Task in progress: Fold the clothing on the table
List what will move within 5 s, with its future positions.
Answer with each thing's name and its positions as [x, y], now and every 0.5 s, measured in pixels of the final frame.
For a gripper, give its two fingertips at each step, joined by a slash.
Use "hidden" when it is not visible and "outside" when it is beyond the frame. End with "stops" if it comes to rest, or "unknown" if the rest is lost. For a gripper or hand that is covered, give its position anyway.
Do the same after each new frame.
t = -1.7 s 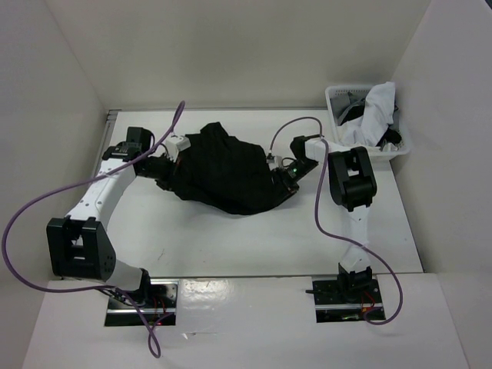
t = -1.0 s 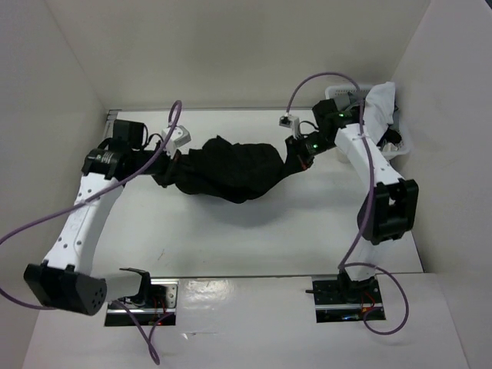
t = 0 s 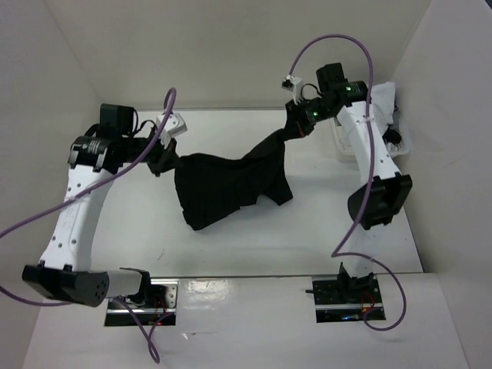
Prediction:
black pleated skirt: [233, 181] [237, 148] [246, 183] [251, 222] [242, 190] [230, 158] [248, 189] [256, 210] [258, 201] [260, 192] [261, 184]
robot's left gripper: [183, 163]/[183, 164] [142, 85]/[143, 86] [167, 180]/[168, 181] [176, 187]/[176, 188] [178, 154]/[178, 154] [162, 132]/[162, 132] [158, 172]/[159, 173] [174, 178]/[174, 178] [185, 162]/[186, 162] [152, 129]/[171, 134] [121, 150]/[146, 151]
robot's right gripper: [282, 138]/[282, 138] [303, 107]/[303, 107] [315, 167]/[315, 167] [314, 168]/[314, 168] [297, 134]/[297, 134] [303, 108]/[303, 108] [317, 147]/[317, 147] [309, 155]/[309, 155] [292, 148]/[292, 148] [283, 104]/[302, 100] [286, 147]/[306, 139]

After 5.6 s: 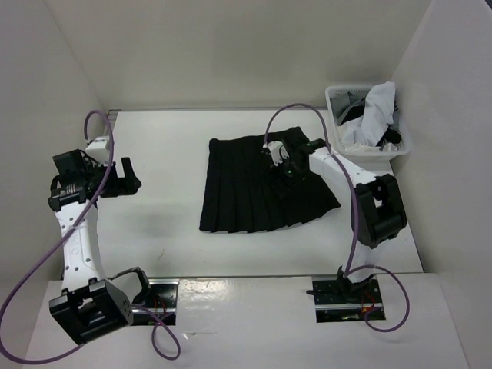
black pleated skirt: [261, 184] [261, 184] [252, 198] [242, 210] [239, 213] [233, 217] [239, 225] [242, 226] stops
robot's left gripper: [114, 184]/[140, 182] [109, 181]/[137, 180] [108, 182]/[136, 180] [108, 181]/[136, 180] [108, 181]/[136, 180] [108, 181]/[136, 180] [108, 181]/[136, 180] [105, 182]/[133, 180] [111, 183]/[137, 182] [156, 165]/[175, 169] [180, 175]/[192, 177]
robot's right gripper: [275, 198]/[292, 185] [262, 190]/[281, 181] [256, 194]/[277, 185] [239, 217]/[261, 209] [238, 230]/[256, 214] [236, 235]/[250, 215] [248, 243]/[258, 221] [246, 243]/[258, 222] [285, 152]/[309, 141] [316, 160]/[338, 154] [303, 177]/[318, 175]

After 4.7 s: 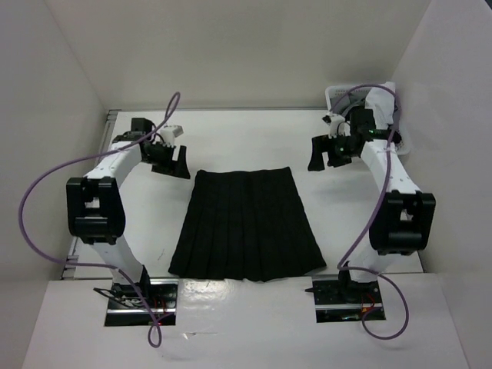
robot's left gripper: [173, 173]/[189, 177] [183, 168]/[192, 170] [193, 171]/[199, 172] [197, 170]/[203, 171] [199, 173]/[204, 174] stops
robot's right gripper: [309, 168]/[327, 164] [302, 174]/[316, 172] [302, 176]/[314, 174] [300, 178]/[313, 176] [299, 177]/[312, 176] [297, 175]/[308, 174] [287, 172]/[295, 171] [287, 171]/[293, 170] [287, 166]/[291, 166] [287, 167]/[291, 166] [284, 170]/[286, 170]

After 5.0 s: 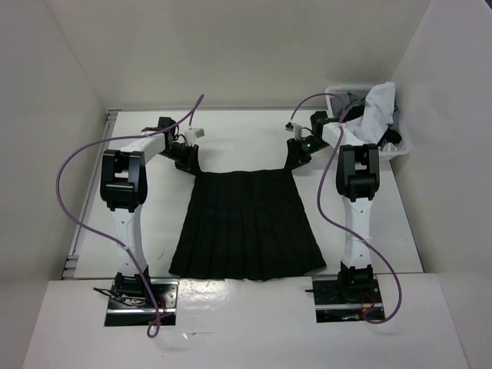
black pleated skirt: [246, 227] [246, 207] [246, 188] [237, 177] [240, 181] [237, 209] [235, 229] stops
robot's left gripper: [200, 175]/[201, 176] [197, 162]/[199, 162] [191, 144]/[192, 145] [185, 125]/[186, 126] [184, 139]/[185, 140] [180, 163]/[181, 164] [188, 207]/[190, 211] [187, 207]/[193, 223] [141, 175]/[167, 188] [119, 177]/[146, 179] [119, 181]/[144, 181]
robot's right gripper: [284, 171]/[286, 170] [285, 160]/[285, 160] [284, 131]/[284, 131] [285, 128]/[285, 128] [292, 132]/[292, 132] [291, 159]/[291, 159] [288, 211]/[293, 200] [283, 224]/[290, 206] [262, 223]/[271, 206] [248, 222]/[261, 208] [238, 236]/[252, 224]

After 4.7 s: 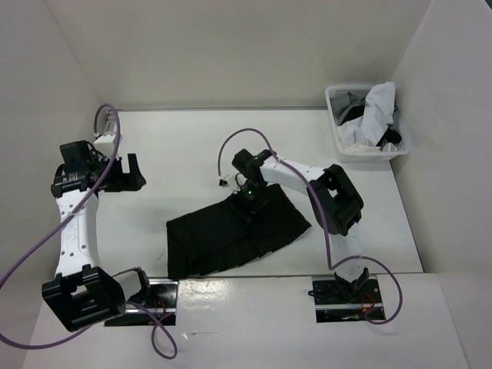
black pleated skirt: [234, 232] [233, 233] [227, 217] [224, 191] [235, 172] [242, 167] [251, 165] [260, 163] [266, 161] stops
robot's left gripper: [119, 181]/[145, 180] [116, 182]/[141, 181] [114, 182]/[139, 180] [112, 182]/[137, 180] [112, 183]/[137, 181] [110, 184]/[136, 182] [110, 184]/[136, 182] [109, 183]/[135, 181] [107, 181]/[133, 180] stops
robot's right gripper: [243, 231]/[255, 218] [234, 233]/[252, 223] [230, 208]/[251, 197] [224, 186]/[247, 180] [236, 167]/[259, 165] [244, 162]/[266, 161] [263, 148]/[287, 148] [299, 127]/[328, 127] [326, 142]/[353, 142] [296, 149]/[320, 141] [355, 133]/[387, 132]

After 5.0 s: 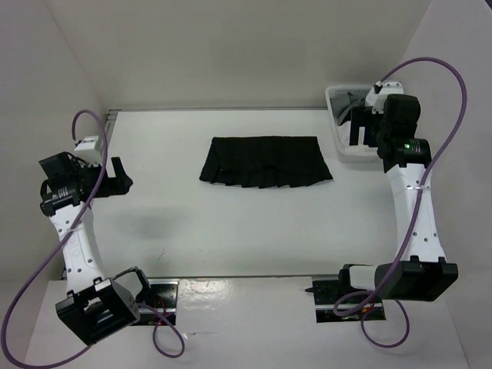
robot's left gripper: [104, 182]/[131, 181] [105, 184]/[131, 182] [102, 184]/[129, 181] [99, 183]/[127, 181] [93, 184]/[122, 181] [91, 185]/[120, 181] stops
robot's right gripper: [355, 132]/[386, 131] [314, 147]/[339, 137] [277, 171]/[291, 155] [268, 175]/[278, 158] [268, 178]/[275, 160] [268, 178]/[274, 160] [271, 176]/[276, 161] [273, 175]/[277, 164] [274, 174]/[277, 165] [271, 172]/[276, 161] [271, 165]/[272, 161]

